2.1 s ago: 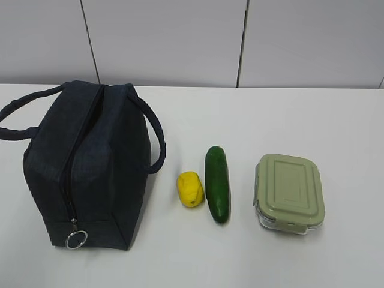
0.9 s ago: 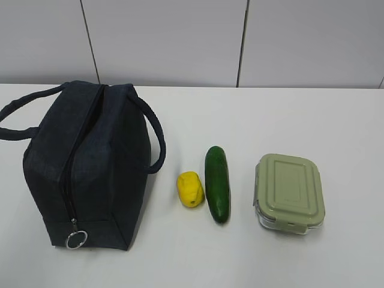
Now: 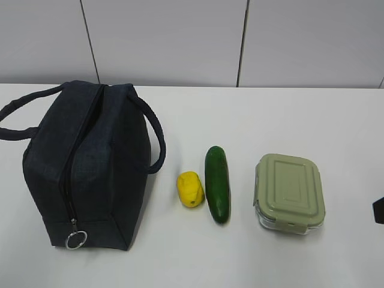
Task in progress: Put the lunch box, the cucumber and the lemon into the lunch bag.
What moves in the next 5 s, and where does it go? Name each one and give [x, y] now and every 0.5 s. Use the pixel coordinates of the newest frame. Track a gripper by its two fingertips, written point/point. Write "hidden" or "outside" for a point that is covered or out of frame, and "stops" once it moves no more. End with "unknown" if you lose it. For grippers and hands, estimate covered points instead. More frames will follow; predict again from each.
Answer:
robot's right gripper: [379, 218]/outside [338, 163]/[364, 176] [336, 156]/[351, 172] [331, 177]/[342, 190] [331, 169]/[340, 180] [332, 172]/[340, 182] [331, 170]/[342, 187] [330, 168]/[342, 186] [327, 181]/[340, 200] [324, 177]/[336, 195] [323, 174]/[333, 192]

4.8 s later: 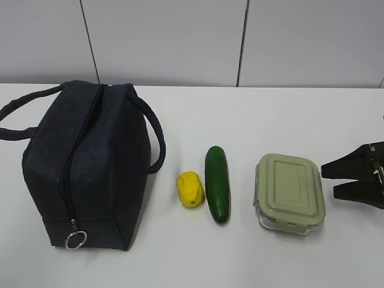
robot's right gripper: [324, 175]/[335, 193] [318, 179]/[328, 198] [311, 183]/[320, 201] [306, 182]/[316, 200] [299, 183]/[309, 201] [299, 183]/[309, 201] [299, 184]/[308, 200] [300, 185]/[308, 200] stops

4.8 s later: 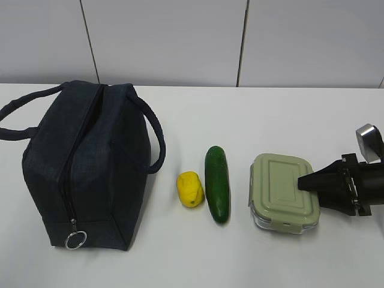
green-lidded lunch box: [284, 193] [284, 193] [284, 193] [284, 193] [283, 193] [282, 193] [282, 193] [282, 192] [284, 191] [287, 188] [291, 175]
robot's right gripper: [300, 187]/[307, 199] [300, 187]/[307, 199] [300, 187]/[307, 199] [300, 187]/[307, 200] [301, 187]/[307, 201] [301, 187]/[307, 201] [301, 187]/[307, 201] [301, 188]/[307, 201] [301, 187]/[307, 201] [304, 183]/[311, 196] [309, 173]/[316, 187]

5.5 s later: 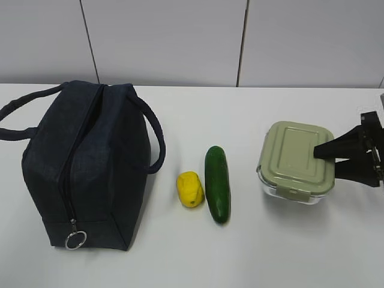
dark blue lunch bag: [88, 164] [88, 164] [88, 164] [88, 164] [88, 164] [96, 163] [116, 158] [126, 155] [116, 154] [109, 149] [131, 137]
green-lidded lunch box: [296, 162] [297, 146] [298, 130] [251, 115] [223, 79] [205, 61] [169, 65] [148, 77] [155, 102] [168, 121] [170, 118]
robot's left gripper: outside outside outside outside [17, 111]/[40, 113] [50, 133]/[63, 134] [100, 121]/[100, 121] [108, 113]/[108, 113] [108, 114]/[108, 114] [118, 107]/[118, 107] [139, 86]/[139, 86]
robot's right gripper: [315, 156]/[323, 170] [323, 132]/[331, 148] [321, 123]/[328, 139] [266, 116]/[274, 133] [245, 69]/[252, 88] [246, 39]/[250, 59] [202, 42]/[208, 64] [173, 74]/[180, 94] [176, 95]/[185, 111] [186, 114]/[197, 126] [182, 107]/[193, 121]

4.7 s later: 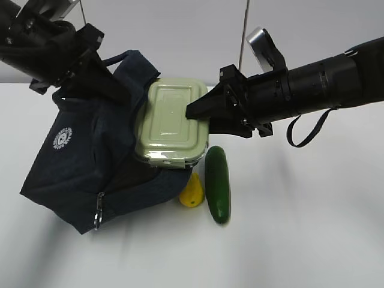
dark blue lunch bag: [109, 146] [143, 132] [151, 129] [155, 137] [158, 140] [156, 141] [152, 141] [149, 139] [150, 138] [158, 141] [157, 142]
green-lidded lunch box: [172, 122] [169, 115] [164, 112] [161, 125] [161, 127] [160, 130] [156, 134] [155, 135] [157, 136] [167, 144] [168, 149]
green cucumber: [217, 184] [217, 184] [218, 184] [220, 184] [230, 184] [245, 182] [243, 183] [242, 183] [238, 185] stops
yellow lemon: [190, 189] [189, 188] [189, 188] [189, 188] [189, 188] [189, 188] [189, 188] [189, 188] [191, 188] [203, 188] [206, 188]
robot's left gripper: [125, 101]/[125, 101] [150, 77]/[150, 77] [161, 75]/[161, 75] [166, 91]/[166, 91] [167, 93]/[167, 93] [167, 94]/[167, 94] [167, 93]/[167, 93] [169, 87]/[169, 87] [170, 84]/[170, 84] [170, 87]/[170, 87] [165, 85]/[165, 85]
robot's right gripper: [187, 115]/[199, 127] [181, 105]/[192, 119] [179, 104]/[190, 117] [171, 124]/[182, 135] [172, 121]/[183, 132] [170, 120]/[181, 131] [167, 129]/[177, 140] [164, 129]/[174, 140] [163, 127]/[174, 140] [159, 120]/[170, 134] [154, 115]/[163, 131]

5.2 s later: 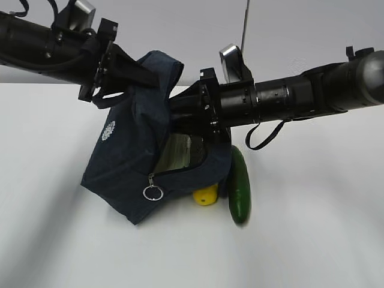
dark blue lunch bag: [156, 142] [146, 143] [133, 143] [120, 145] [105, 149] [102, 148] [99, 148] stops
green-lidded lunch box: [167, 150] [156, 153] [143, 156] hidden hidden hidden hidden hidden hidden hidden hidden
yellow lemon: [205, 188] [202, 188] [194, 188] stops
robot's left gripper: [155, 82]/[155, 82] [135, 88]/[135, 88] [107, 103]/[107, 103] [88, 121]/[88, 121] [73, 128]/[74, 127] [70, 120]/[70, 120] stops
robot's right gripper: [161, 111]/[169, 127] [175, 100]/[183, 116] [182, 103]/[191, 114] [216, 123]/[232, 126] [229, 142]/[250, 141] [223, 154]/[245, 154] [223, 168]/[248, 168] [220, 172]/[247, 171] [221, 178]/[247, 177] [226, 178]/[244, 177] [225, 161]/[242, 160]

